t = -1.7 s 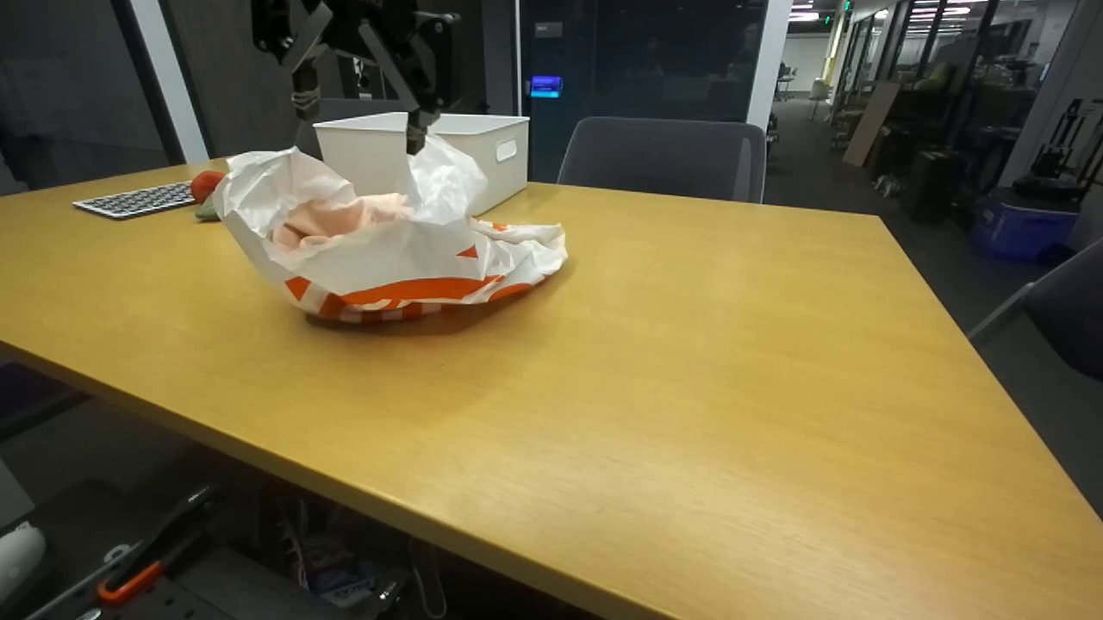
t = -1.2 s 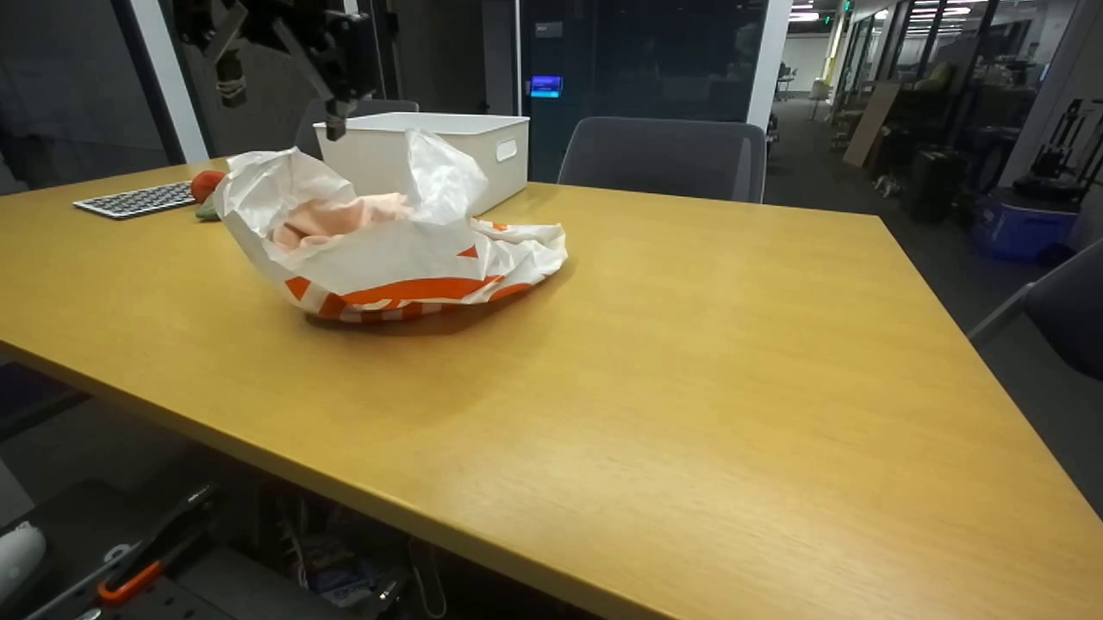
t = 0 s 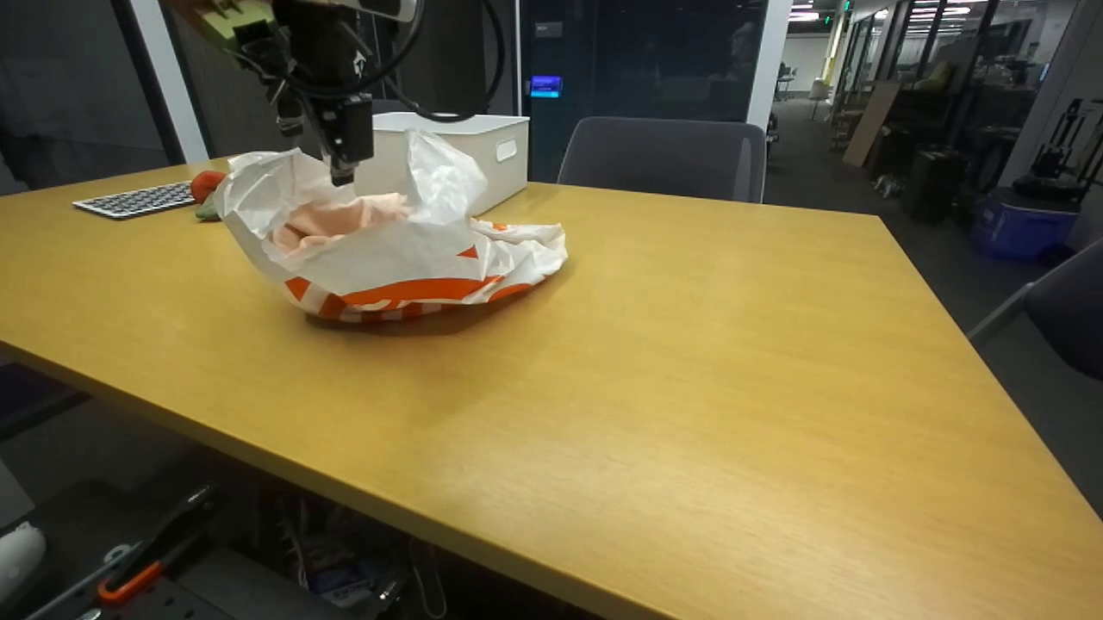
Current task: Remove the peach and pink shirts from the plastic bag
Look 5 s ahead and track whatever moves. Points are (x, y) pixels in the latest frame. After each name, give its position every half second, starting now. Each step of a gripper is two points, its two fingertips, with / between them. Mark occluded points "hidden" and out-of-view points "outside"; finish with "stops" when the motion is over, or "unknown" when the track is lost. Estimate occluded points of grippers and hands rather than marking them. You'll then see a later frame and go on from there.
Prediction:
peach shirt: (345, 232) (345, 233) (345, 234) (345, 236) (345, 239) (344, 239) (327, 238) (313, 218) (316, 160) (340, 88) (403, 43)
white and orange plastic bag: (383, 241) (383, 242) (384, 243) (384, 243) (384, 243) (384, 243) (371, 241) (355, 239) stops
gripper: (342, 182)/(297, 136) (350, 204)/(307, 166) (376, 186)/(344, 144) (402, 234)/(374, 204) (410, 247)/(381, 234) (407, 259)/(388, 252) (388, 255)/(385, 254) (319, 216)/(316, 215) (340, 82)/(336, 83) outside outside

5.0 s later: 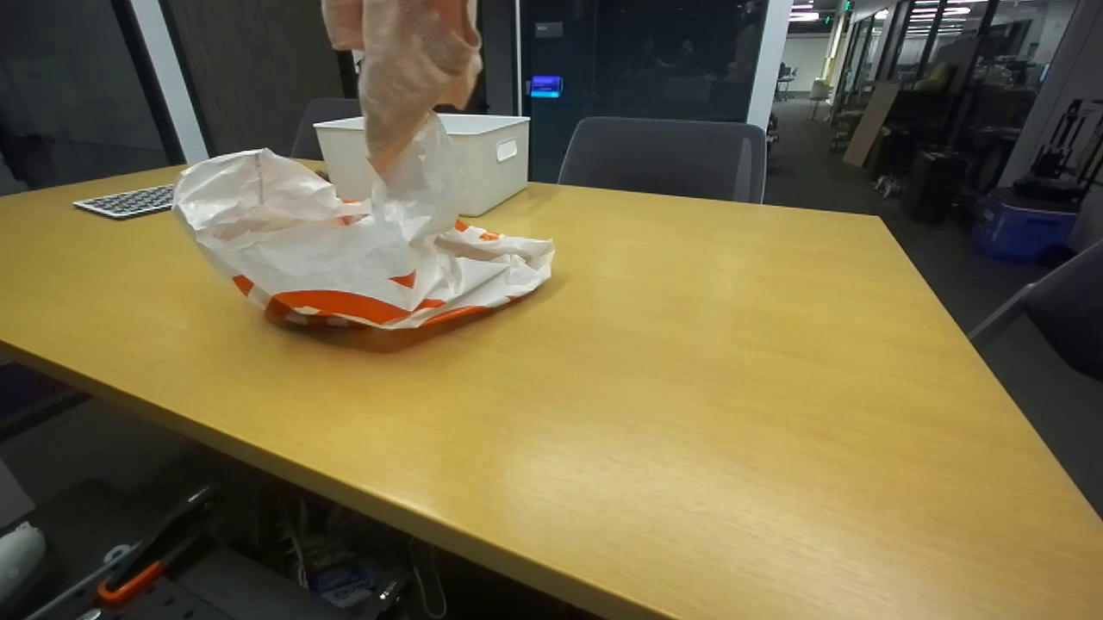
peach shirt: (403, 43) (487, 123) (559, 205) (551, 285) (554, 310) (543, 316) (526, 346) stops
gripper: outside outside outside (514, 206)/(509, 206) (539, 236)/(501, 240) (541, 129)/(469, 144) outside outside (214, 49)/(134, 9) (224, 56)/(146, 17) (335, 145)/(281, 112)

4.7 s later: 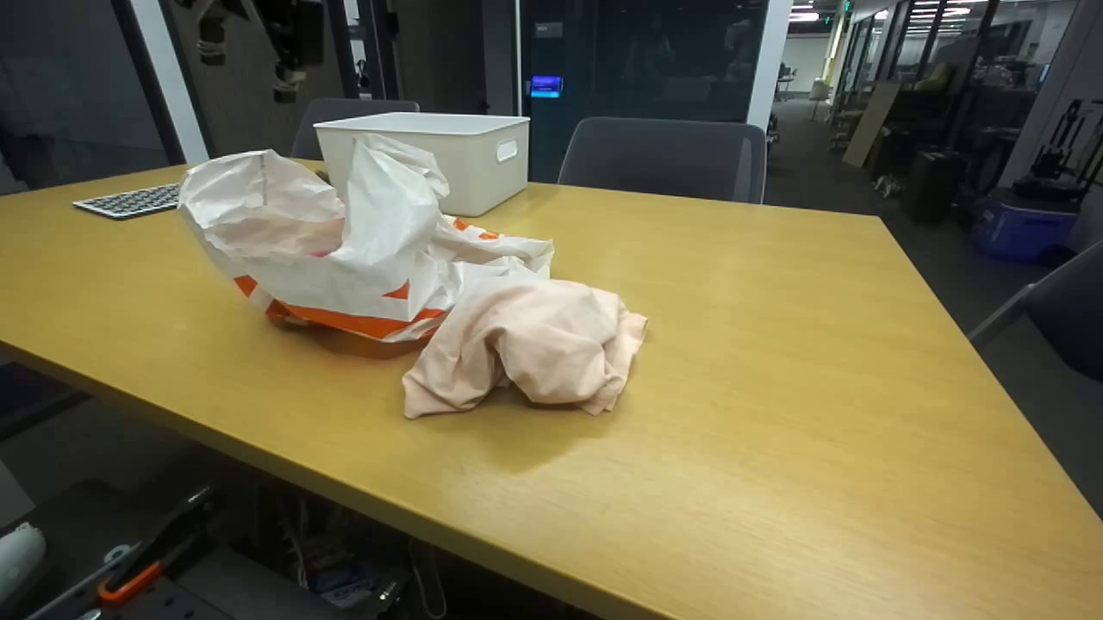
pink shirt: (340, 276) (340, 276) (346, 276) (354, 276) (365, 278) (367, 282) (363, 276) (353, 252) (344, 228) (345, 145) (389, 54)
gripper: (281, 99)/(215, 63) (357, 181)/(310, 148) (370, 227)/(330, 194) (377, 249)/(340, 223) (415, 257)/(380, 240) (409, 285)/(379, 269) (398, 276)/(388, 270) (402, 256)/(399, 254) (380, 210)/(377, 208) (368, 83)/(364, 80) outside

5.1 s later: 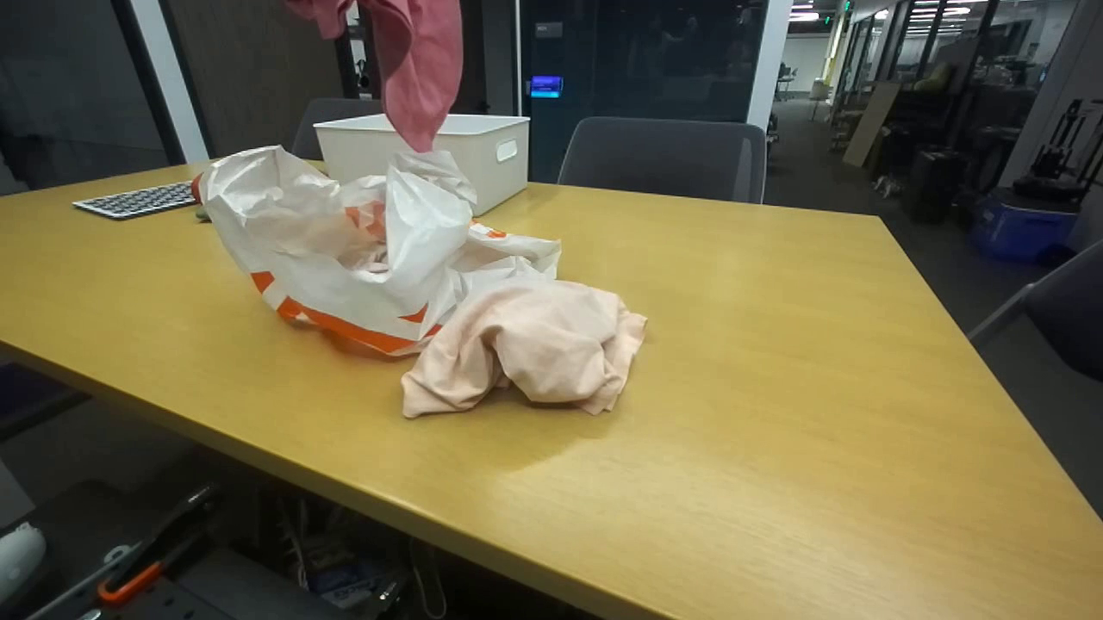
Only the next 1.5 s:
pink shirt: (403, 31) (534, 64) (607, 217) (634, 382)
gripper: outside outside (652, 101)/(649, 98) (595, 130)/(579, 109)

